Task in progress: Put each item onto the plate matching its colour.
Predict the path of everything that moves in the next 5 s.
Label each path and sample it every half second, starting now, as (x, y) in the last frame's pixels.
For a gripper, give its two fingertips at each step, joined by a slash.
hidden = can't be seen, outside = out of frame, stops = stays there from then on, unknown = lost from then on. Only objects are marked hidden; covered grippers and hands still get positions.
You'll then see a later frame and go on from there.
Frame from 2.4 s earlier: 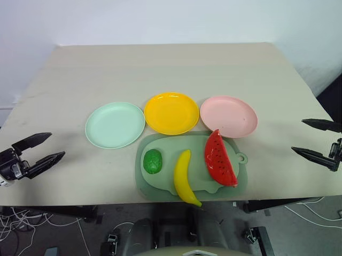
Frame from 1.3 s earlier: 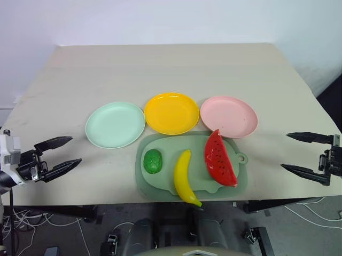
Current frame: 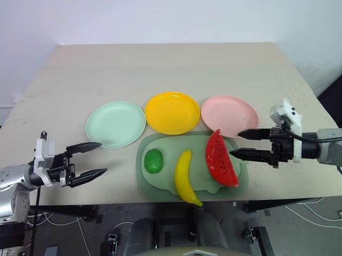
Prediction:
red watermelon slice: (220, 159) (219, 160) (217, 162) (225, 121) (228, 114) (228, 110) stops
yellow banana: (183, 179) (183, 179) (183, 179) (183, 179) (183, 179) (183, 179) (183, 179) (183, 179) (183, 179) (182, 183) (182, 190)
left gripper: (102, 144)/(107, 169) (105, 146)/(113, 170) (107, 148)/(117, 171) (108, 145)/(118, 168) (106, 145)/(117, 167) (105, 146)/(115, 168) (104, 144)/(114, 166) (104, 147)/(114, 169) (105, 151)/(115, 174) (103, 151)/(114, 174) (104, 148)/(115, 171)
right gripper: (238, 134)/(229, 153) (224, 142)/(215, 159) (212, 152)/(204, 168) (218, 117)/(211, 127) (222, 109)/(217, 119) (242, 93)/(229, 106) (214, 98)/(211, 123) (191, 130)/(200, 156) (174, 162)/(193, 185) (170, 170)/(188, 187) (177, 178)/(188, 187)

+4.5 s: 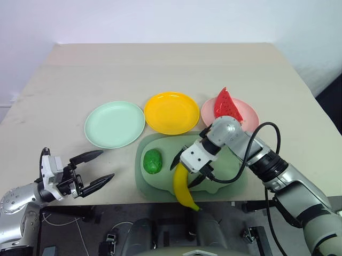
yellow banana: (182, 183) (182, 190) (170, 139) (165, 108) (170, 111) stops
green lime: (153, 161) (153, 161) (153, 161) (153, 161) (153, 161) (153, 161) (153, 161) (153, 161) (154, 160) (154, 158) (124, 116)
left gripper: (103, 151)/(114, 174) (104, 148)/(115, 171) (105, 148)/(117, 171) (106, 148)/(118, 171) (107, 148)/(118, 171) (112, 144)/(123, 167) (126, 138)/(137, 160) (145, 138)/(162, 153) (150, 143)/(166, 156) (151, 150)/(166, 161) (121, 110)/(137, 119)
right gripper: (170, 170)/(188, 187) (177, 178)/(188, 187) (170, 130)/(171, 141) (168, 98)/(164, 110) (176, 85)/(170, 103) (202, 97)/(201, 120) (231, 121)/(235, 149) (236, 130)/(240, 159) (234, 131)/(238, 160) (231, 130)/(233, 158) (227, 127)/(228, 155)

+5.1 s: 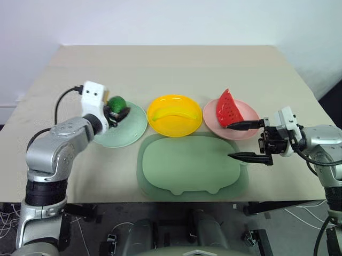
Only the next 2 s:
green lime: (116, 106) (112, 119) stops
left gripper: (113, 100)/(130, 108) (110, 112)/(125, 119) (97, 110)/(116, 120) (49, 109)/(71, 123) (34, 133)/(53, 150)
right gripper: (226, 126)/(227, 155) (225, 123)/(227, 151) (227, 123)/(227, 151) (247, 125)/(242, 151) (282, 133)/(271, 155)

